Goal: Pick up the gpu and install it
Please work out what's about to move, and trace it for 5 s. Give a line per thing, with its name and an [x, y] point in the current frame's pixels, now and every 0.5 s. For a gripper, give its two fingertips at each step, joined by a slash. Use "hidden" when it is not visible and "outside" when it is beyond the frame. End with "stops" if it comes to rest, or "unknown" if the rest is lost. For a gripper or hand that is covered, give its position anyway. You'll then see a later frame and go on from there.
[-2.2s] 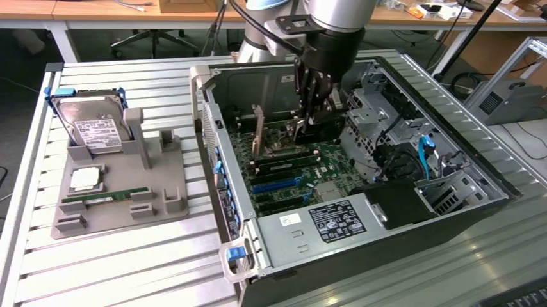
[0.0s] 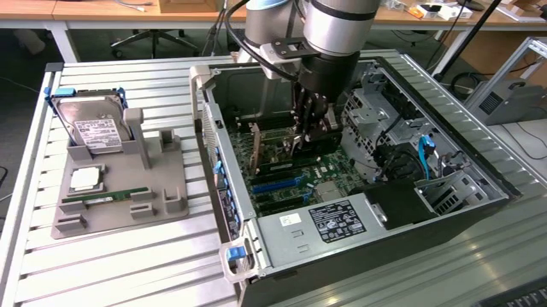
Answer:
black graphics card: [297, 145] [295, 148] [293, 151] [292, 154] [289, 157] [287, 159] [284, 162] [281, 165] [279, 169] [278, 172] [278, 173]
gripper: [301, 137]/[305, 144] [300, 141]/[304, 148] [298, 145]/[301, 152] [295, 148]/[298, 155] [293, 150]/[296, 157] [290, 152]/[294, 159] [288, 154]/[291, 162] [286, 157]/[289, 164] [283, 161]/[286, 168] stops

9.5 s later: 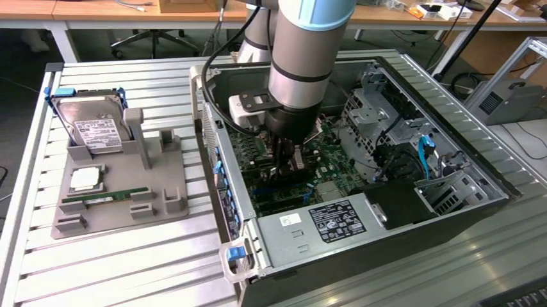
gripper: [276, 169]/[280, 177] [276, 170]/[279, 177] [276, 170]/[279, 177] [276, 170]/[279, 177] [276, 170]/[279, 177] [276, 170]/[279, 177] [276, 170]/[279, 177] [276, 168]/[280, 179] [275, 165]/[281, 181] [276, 159]/[283, 175] [277, 153]/[284, 168]

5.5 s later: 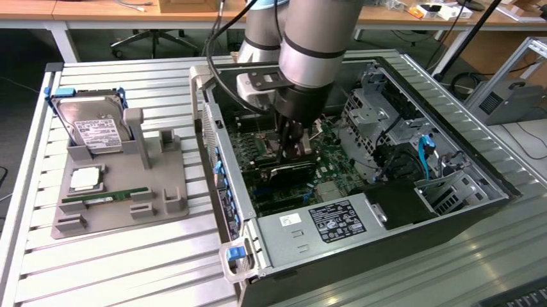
gripper: [282, 156]/[284, 161] [292, 156]/[292, 157] [302, 155]/[302, 156] [303, 155]/[303, 155] [303, 155]/[303, 155] [295, 157]/[295, 157] [279, 159]/[279, 159] [273, 162]/[273, 162] stops

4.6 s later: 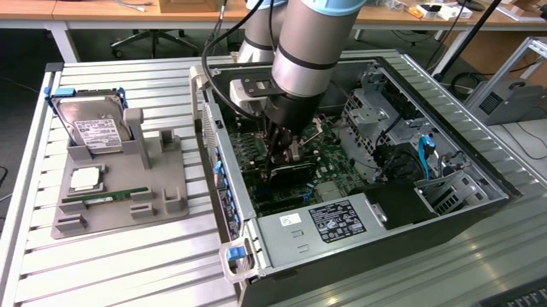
gripper: [271, 164]/[271, 164] [271, 164]/[272, 164] [271, 164]/[271, 164] [270, 165]/[270, 165] [264, 166]/[265, 167] [264, 168]/[264, 169] [264, 167]/[264, 167] [264, 164]/[265, 165] [265, 162]/[265, 162] [257, 163]/[257, 164] [250, 164]/[250, 165]

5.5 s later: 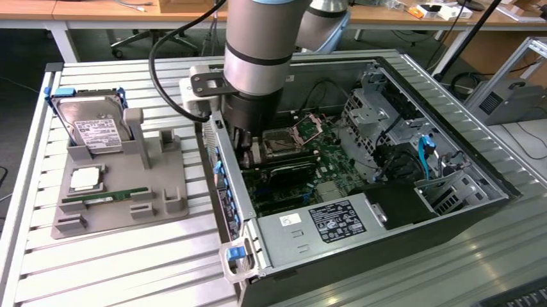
gripper: [241, 166]/[241, 166] [237, 167]/[237, 167] [233, 168]/[233, 168] [243, 167]/[244, 168] [255, 167]/[255, 167] [267, 166]/[268, 166] stops

